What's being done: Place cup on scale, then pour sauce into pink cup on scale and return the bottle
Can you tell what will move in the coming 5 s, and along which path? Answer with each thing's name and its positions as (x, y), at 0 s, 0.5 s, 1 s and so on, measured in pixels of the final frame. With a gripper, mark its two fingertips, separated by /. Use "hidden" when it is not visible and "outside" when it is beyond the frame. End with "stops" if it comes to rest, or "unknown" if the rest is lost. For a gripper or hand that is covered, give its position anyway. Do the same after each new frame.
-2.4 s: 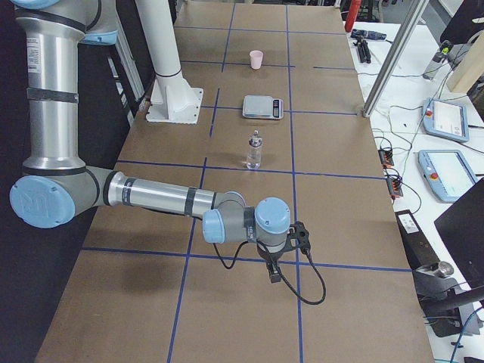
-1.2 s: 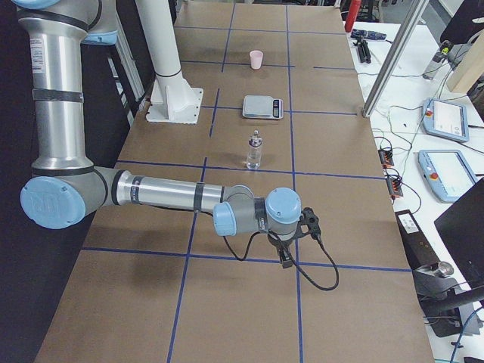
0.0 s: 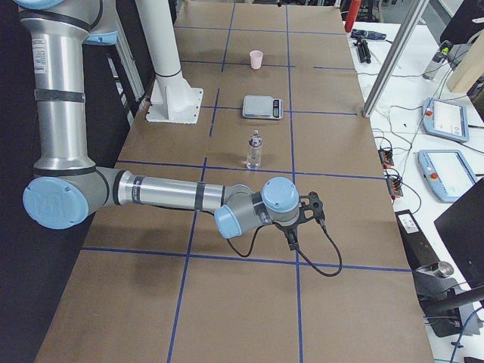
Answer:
pink cup: (256, 59) (256, 59) (256, 59) (256, 59) (255, 59) (254, 60) (257, 62) (257, 81) (258, 90) (261, 96) (261, 96)
robot's left gripper: (289, 7)/(280, 10) (276, 26)/(270, 30) (264, 41)/(262, 47) (259, 47)/(258, 52) (256, 51)/(254, 56) (254, 55)/(254, 56) (257, 57)/(257, 57) (256, 75)/(256, 76) (260, 88)/(260, 88) (260, 90)/(260, 91) (261, 89)/(261, 92)

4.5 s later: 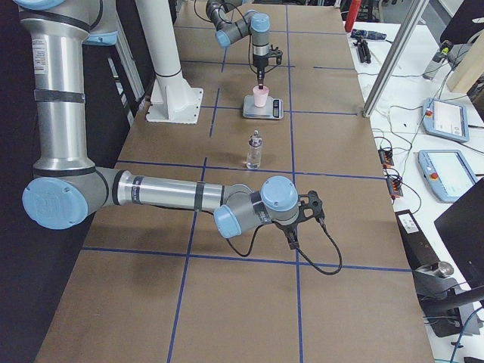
robot's left gripper: (260, 90)/(260, 91) (261, 90)/(261, 92) (265, 74)/(263, 82) (278, 38)/(272, 47) (282, 6)/(277, 15) outside outside stops
robot's right gripper: (286, 216)/(293, 241) (286, 216)/(294, 241) (292, 206)/(301, 230) (295, 185)/(305, 209) (287, 156)/(294, 178) (273, 129)/(277, 150) (255, 109)/(256, 127) (244, 113)/(245, 129) (238, 124)/(238, 140) (239, 137)/(240, 153) (243, 142)/(244, 157)

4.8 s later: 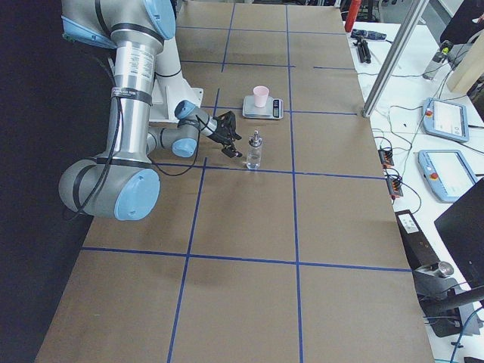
clear glass sauce bottle: (254, 151) (254, 151) (254, 151) (255, 151) (255, 151) (257, 148) (258, 145) (261, 142) (267, 135) (271, 130) (271, 118)
robot's right gripper: (241, 140)/(241, 156) (246, 142)/(248, 157) (251, 143)/(253, 158) (253, 144)/(254, 159) (254, 145)/(255, 160) (258, 143)/(259, 158) (260, 147)/(261, 157) (264, 140)/(265, 151) (270, 133)/(272, 142) (274, 128)/(278, 136) (278, 122)/(283, 126)

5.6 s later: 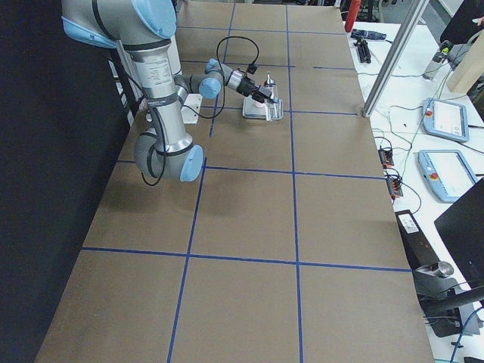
robot's right gripper: (275, 105)/(278, 102) (275, 106)/(279, 99) (277, 108)/(280, 97) (278, 107)/(280, 95) (278, 105)/(280, 93) stops

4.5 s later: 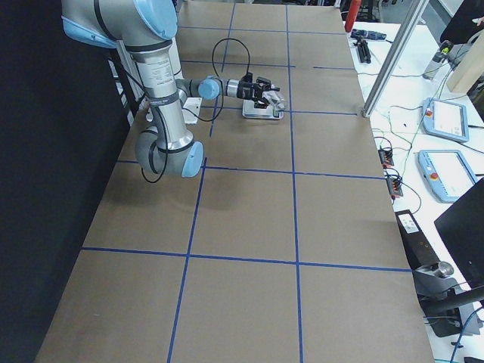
clear glass sauce bottle: (273, 98) (271, 95) (269, 92) (268, 89) (267, 91) (266, 98) (265, 116) (264, 134) (263, 144) (264, 146) (265, 149)
robot's right gripper: (278, 104)/(280, 91) (278, 103)/(280, 91) (275, 99)/(279, 93) (272, 94)/(275, 94) (270, 89)/(273, 93) (271, 100)/(272, 109) (269, 127)/(268, 136) (267, 140)/(266, 151) (269, 142)/(268, 153) (269, 146)/(269, 156) (270, 148)/(269, 158)

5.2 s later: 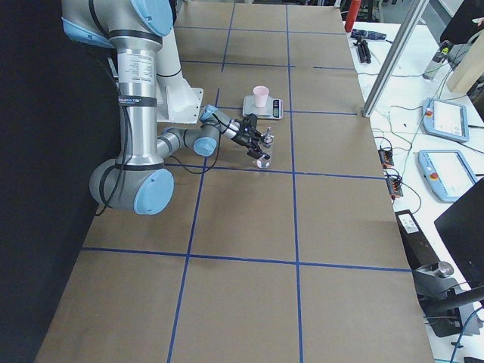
robot's right gripper: (270, 148)/(269, 158) (270, 145)/(268, 159) (269, 144)/(268, 158) (263, 144)/(262, 158) (253, 148)/(253, 162) (249, 156)/(250, 169) (260, 178)/(264, 191) (266, 193)/(273, 208) (274, 208)/(280, 227) (272, 218)/(276, 239) (262, 225)/(263, 247)

